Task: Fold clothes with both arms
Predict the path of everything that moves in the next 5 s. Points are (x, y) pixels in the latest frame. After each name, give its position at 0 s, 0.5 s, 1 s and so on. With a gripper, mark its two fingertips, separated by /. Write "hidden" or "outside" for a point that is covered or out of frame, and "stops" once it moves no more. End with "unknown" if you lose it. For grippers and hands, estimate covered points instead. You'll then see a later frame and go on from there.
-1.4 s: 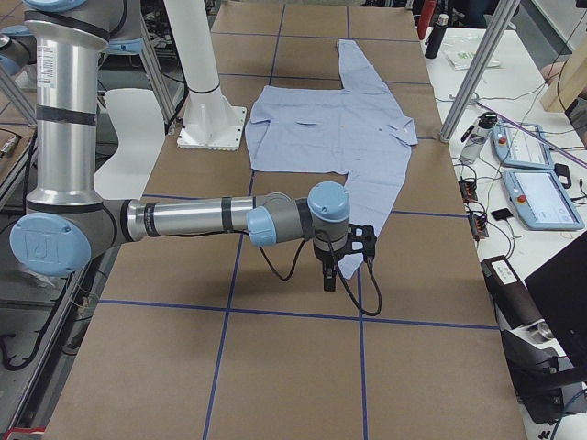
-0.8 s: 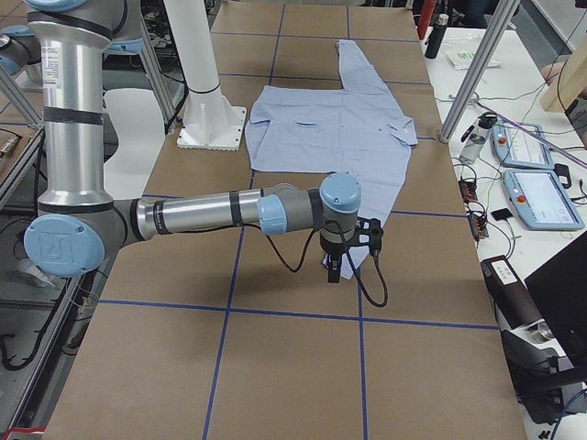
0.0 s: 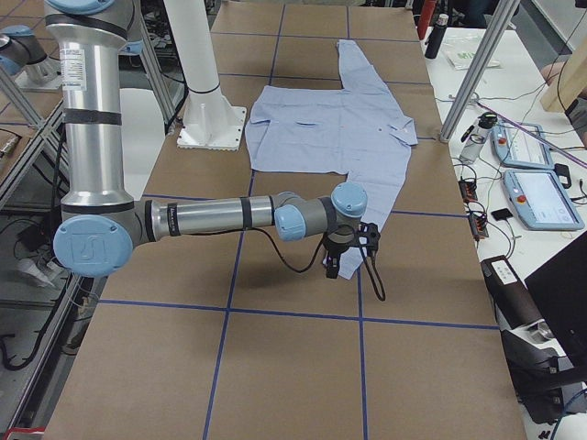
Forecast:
robot's right gripper: (330, 247)/(329, 274) (335, 242)/(326, 266) (336, 244)/(323, 264) (332, 245)/(319, 261) (328, 252)/(316, 267) (331, 258)/(319, 273) (335, 255)/(323, 269) (336, 256)/(325, 269) (332, 259)/(330, 260) (338, 238)/(338, 238) (365, 176)/(365, 176)

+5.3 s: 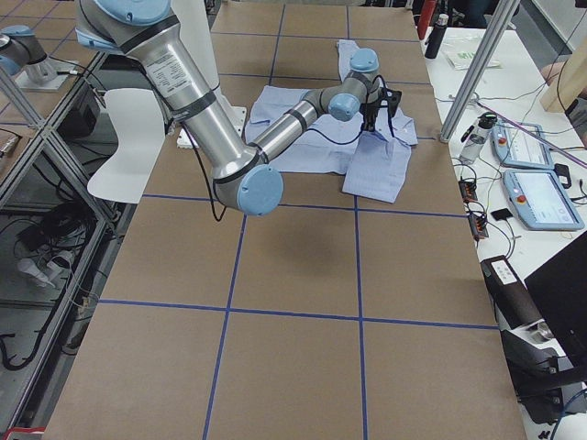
robot's left gripper: outside outside outside outside outside outside/(350, 8) (360, 25)/(358, 33) (351, 33)/(350, 38) (350, 36)/(350, 40) stops
robot's right gripper: (371, 137)/(371, 137) (365, 96)/(365, 96) (357, 85)/(357, 86) (359, 84)/(357, 88) (364, 69)/(358, 87) (367, 95)/(358, 113) (358, 110)/(348, 129) (356, 115)/(346, 134) stops

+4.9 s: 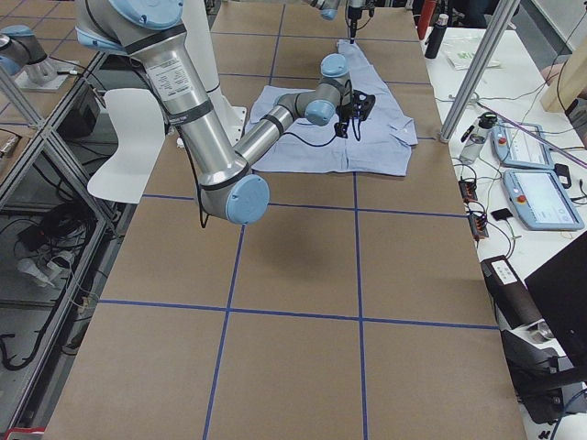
robot's left gripper: (350, 40)/(350, 43) (350, 42)/(350, 43) (352, 42)/(352, 42) (360, 39)/(360, 39) (365, 53)/(365, 53) (365, 90)/(365, 90) (365, 105)/(365, 105) (361, 111)/(361, 111) (356, 114)/(361, 114) (347, 101)/(358, 100) (337, 85)/(344, 83)
robot's right gripper: (355, 119)/(346, 137) (355, 119)/(345, 138) (356, 118)/(346, 137) (354, 125)/(344, 144) (355, 142)/(346, 163) (356, 153)/(347, 173) (357, 153)/(348, 173) (357, 152)/(348, 172) (357, 151)/(347, 172) (334, 140)/(322, 159) (288, 143)/(274, 159)

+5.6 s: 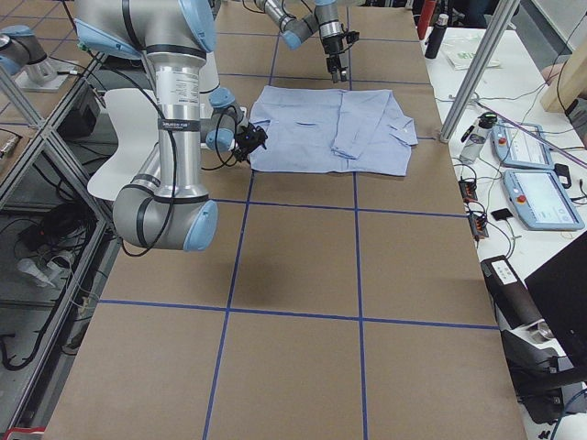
robot's left gripper: (336, 84)/(344, 83) (336, 84)/(344, 83) (336, 84)/(344, 83) (336, 84)/(344, 83) (336, 84)/(344, 83) (335, 82)/(342, 81) (326, 74)/(334, 74) (301, 76)/(307, 79) (276, 80)/(283, 85) (268, 83)/(274, 88) (266, 85)/(271, 89)
robot's right gripper: (264, 151)/(249, 164) (261, 155)/(247, 167) (261, 158)/(247, 170) (260, 160)/(249, 170) (257, 164)/(252, 168) (254, 163)/(254, 163) (253, 161)/(253, 161) stops

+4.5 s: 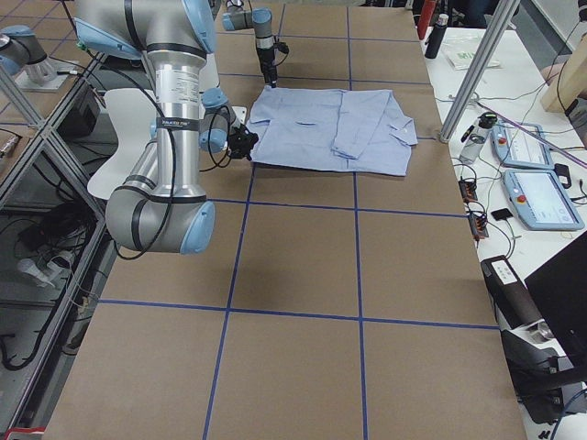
light blue long-sleeved shirt: (330, 130) (330, 130) (330, 129) (329, 128) (324, 126) (325, 126) (334, 128) (343, 128) (353, 128) (356, 129) (358, 129)
robot's left gripper: (268, 83)/(274, 88) (266, 85)/(271, 89) (266, 88)/(268, 89) (265, 84)/(266, 84) (260, 73)/(261, 73) (264, 65)/(264, 65) (298, 64)/(299, 64) (328, 61)/(328, 61) (343, 57)/(344, 57) (359, 70)/(359, 70) (372, 78)/(373, 78)
robot's right gripper: (250, 160)/(250, 160) (250, 160)/(250, 160) (250, 159)/(250, 159) (249, 157)/(249, 157) (242, 152)/(242, 152) (250, 147)/(250, 147) (286, 142)/(286, 142) (323, 138)/(323, 138) (344, 135)/(344, 135) (363, 150)/(363, 150) (376, 159)/(376, 159)

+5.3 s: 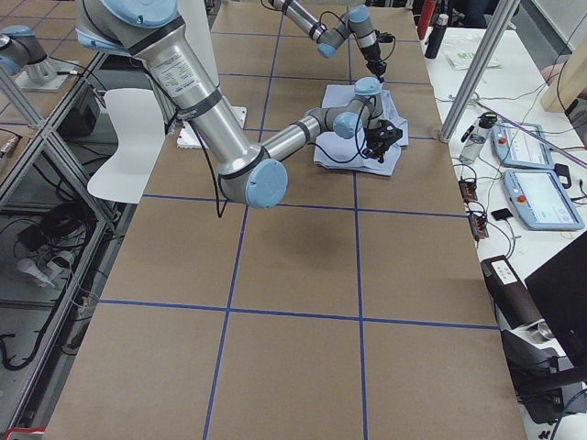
robot's left gripper: (380, 82)/(380, 82) (385, 75)/(390, 75) (383, 51)/(393, 50) (381, 48)/(389, 48) stops
robot's right gripper: (380, 162)/(380, 162) (381, 160)/(381, 160) (362, 146)/(357, 151) (338, 139)/(322, 153) (329, 142)/(313, 156) (326, 152)/(310, 166) (322, 159)/(311, 168) (309, 167)/(309, 167) (283, 156)/(283, 156) (300, 157)/(296, 160) (314, 157)/(300, 167)

